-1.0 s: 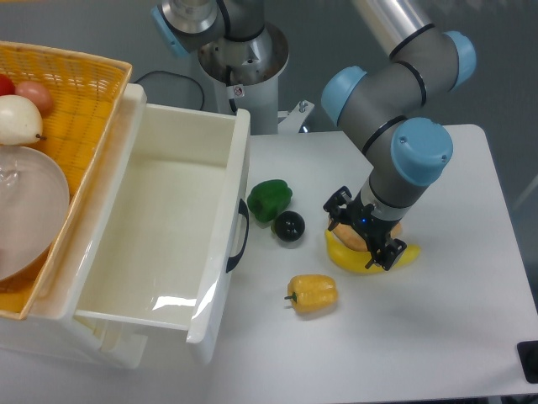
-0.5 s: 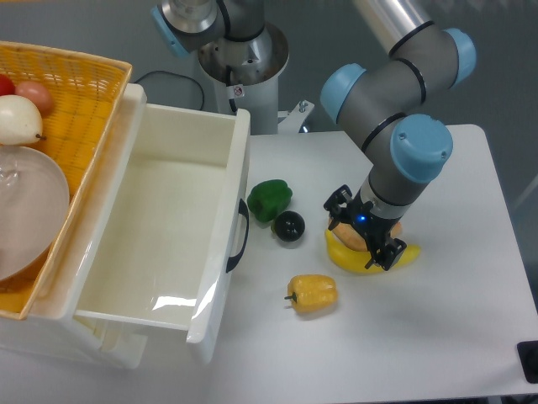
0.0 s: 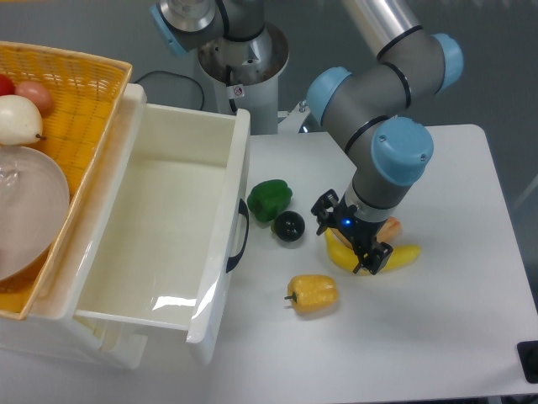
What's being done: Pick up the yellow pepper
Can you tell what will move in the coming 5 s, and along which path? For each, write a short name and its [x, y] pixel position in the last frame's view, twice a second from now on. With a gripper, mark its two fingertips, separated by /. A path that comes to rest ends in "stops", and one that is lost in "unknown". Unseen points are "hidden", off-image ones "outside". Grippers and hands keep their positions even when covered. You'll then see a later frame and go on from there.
yellow bell pepper: [313, 294] [313, 294] [313, 294] [313, 294] [313, 294] [313, 294] [313, 294] [313, 294] [315, 292] [318, 272] [320, 251]
gripper: [355, 269]/[322, 233] [353, 269]/[317, 236] [346, 279]/[313, 245] [333, 298]/[316, 256] [327, 307]/[311, 265] [322, 310]/[306, 268] [318, 310]/[303, 269] [314, 303]/[305, 280] [318, 303]/[310, 285] [322, 278]/[313, 260] [323, 253]/[314, 234]

